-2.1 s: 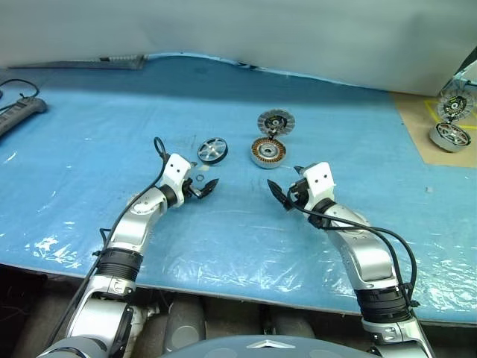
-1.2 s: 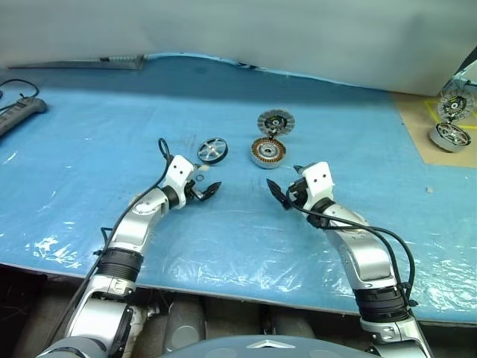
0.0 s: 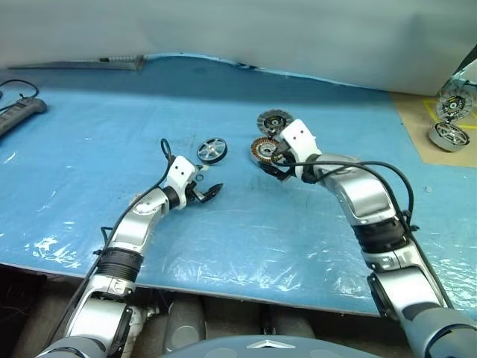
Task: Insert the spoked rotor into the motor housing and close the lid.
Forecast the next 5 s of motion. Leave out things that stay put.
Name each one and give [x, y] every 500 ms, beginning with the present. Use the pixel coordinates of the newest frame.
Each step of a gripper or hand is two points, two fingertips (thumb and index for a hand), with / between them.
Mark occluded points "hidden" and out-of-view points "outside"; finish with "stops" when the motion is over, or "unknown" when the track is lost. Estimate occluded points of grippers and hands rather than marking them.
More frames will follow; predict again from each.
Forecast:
motor housing with copper coils: [268, 153] [268, 153] [265, 158] [252, 179] [244, 195] [246, 196] [275, 182] [291, 173] [291, 173] [291, 173] [280, 178]
round finned motor lid: [276, 122] [276, 122] [272, 127] [261, 146] [253, 161] [253, 163] [286, 149] [303, 142] [303, 142] [302, 143] [291, 148]
right gripper: [259, 164]/[274, 138] [249, 169]/[261, 142] [252, 167]/[259, 150] [240, 189]/[248, 170] [229, 202]/[238, 177] [237, 206]/[251, 178] [258, 210]/[276, 188] [264, 202]/[282, 180] [267, 190]/[283, 166] [273, 185]/[286, 163] [267, 187]/[276, 169]
human hand: outside outside outside outside [356, 223]/[361, 210] [282, 173]/[285, 158] [298, 161]/[303, 142] outside outside outside outside

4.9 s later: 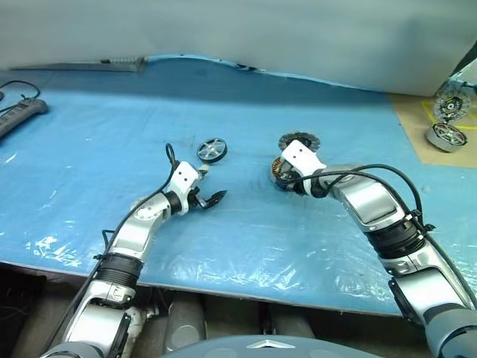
motor housing with copper coils: [288, 174] [247, 196] stops
round finned motor lid: [300, 144] [256, 163] [256, 162] [254, 163] stops
small black ring washer: [200, 177] [200, 177] [200, 177] [200, 177] [200, 177] [200, 177] [200, 177] [200, 177] [207, 182] [220, 190] [238, 193]
left gripper: [227, 190]/[207, 172] [227, 190]/[207, 172] [226, 190]/[206, 171] [224, 189]/[205, 171] [220, 189]/[201, 170] [211, 189]/[193, 171] [205, 185]/[189, 169] [206, 178]/[196, 167] [209, 182]/[207, 176] [222, 193]/[220, 185] [239, 197]/[238, 189]
right gripper: [276, 182]/[284, 164] [234, 207]/[244, 187] [233, 206]/[243, 187] [233, 204]/[245, 185] [241, 201]/[255, 185] [251, 207]/[265, 190] [257, 211]/[271, 193] [259, 212]/[273, 195] [261, 213]/[275, 196] stops

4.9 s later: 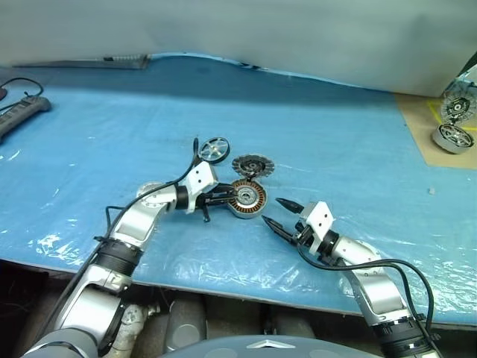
small black ring washer: [236, 193] [246, 193] stops
left gripper: [237, 197]/[236, 189] [248, 196]/[246, 189] [250, 198]/[248, 191] [250, 207]/[246, 184] [249, 195]/[245, 180] [233, 191]/[231, 185] [218, 200]/[217, 197] [214, 200]/[212, 198] [218, 194]/[217, 192] [217, 198]/[216, 196] [218, 199]/[217, 197]
right gripper: [262, 216]/[276, 198] [262, 216]/[276, 200] [262, 218]/[276, 202] [262, 219]/[276, 203] [264, 219]/[278, 203] [279, 208]/[291, 195] [274, 186]/[279, 181] [251, 183]/[253, 180] [243, 194]/[245, 191] stops

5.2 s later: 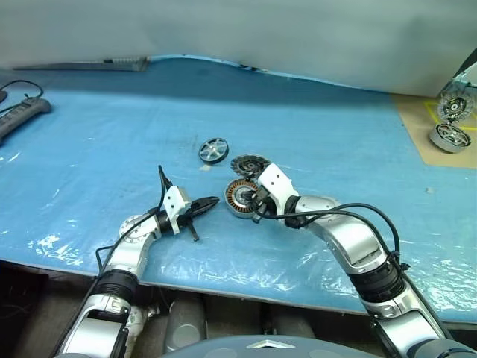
spoked rotor: [213, 151] [213, 151] [213, 151] [213, 151] [213, 151] [214, 150] [215, 150] [216, 151] [216, 152] [210, 154] [200, 157]
left gripper: [219, 199]/[218, 197] [220, 197]/[219, 195] [217, 189]/[216, 187] [200, 164]/[196, 160] [209, 154]/[196, 141] [210, 156]/[199, 141] [212, 157]/[201, 143] [214, 157]/[202, 143] [215, 159]/[203, 147] [207, 157]/[205, 152] [198, 159]/[196, 154]
right gripper: [241, 195]/[244, 192] [247, 196]/[249, 193] [247, 195]/[249, 192] [268, 198]/[270, 195] [279, 206]/[281, 203] [278, 204]/[281, 201] [277, 205]/[280, 202] [272, 201]/[274, 198] [265, 195]/[267, 192] [261, 199]/[263, 196] [262, 201]/[265, 198]

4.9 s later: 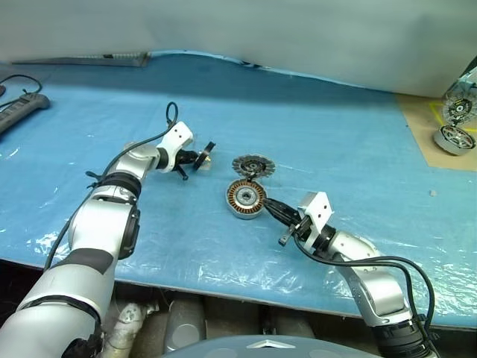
spoked rotor: [204, 156] [202, 165] [205, 175] [205, 175] [205, 175] [204, 176] [203, 177] [212, 182] [222, 186] [234, 191] [236, 189]
left gripper: [201, 158]/[200, 154] [198, 164]/[195, 156] [198, 171]/[193, 157] [200, 175]/[196, 161] [200, 179]/[200, 166] [199, 182]/[200, 168] [199, 184]/[200, 169] [207, 189]/[208, 175] [215, 194]/[217, 181] [225, 198]/[227, 186] [227, 196]/[229, 183]
right gripper: [262, 201]/[264, 198] [263, 202]/[265, 199] [263, 203]/[265, 200] [264, 203]/[266, 200] [265, 203]/[267, 200] [264, 203]/[266, 200] [263, 203]/[265, 200] [268, 205]/[270, 202] [273, 208]/[275, 205] stops

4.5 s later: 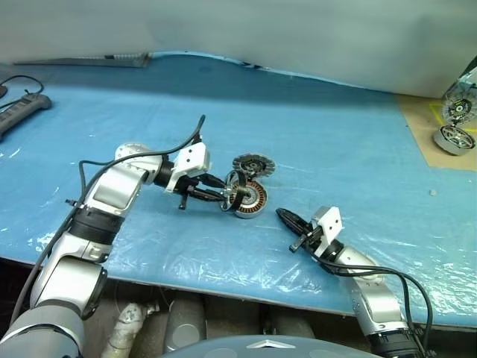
round finned motor lid: [252, 166] [252, 166] [252, 166] [251, 165] [244, 163] [238, 161] [258, 169] stops
spoked rotor: [234, 191] [236, 189] [238, 187] [240, 186] [237, 188] [235, 190] [248, 196] stops
left gripper: [225, 198]/[227, 186] [227, 196]/[229, 183] [229, 193]/[232, 181] [231, 191]/[234, 179] [229, 192]/[233, 180] [227, 194]/[232, 181] [224, 199]/[232, 177] [223, 194]/[226, 177] [220, 185]/[220, 180] [212, 153]/[210, 150] [235, 140]/[233, 138]
right gripper: [276, 211]/[278, 208] [273, 210]/[276, 208] [271, 209]/[273, 207] [270, 209]/[272, 206] [269, 208]/[271, 206] [268, 208]/[270, 205] [268, 208]/[270, 205] [274, 200]/[277, 197] [292, 181]/[294, 178] [282, 206]/[284, 204] [269, 216]/[272, 214]

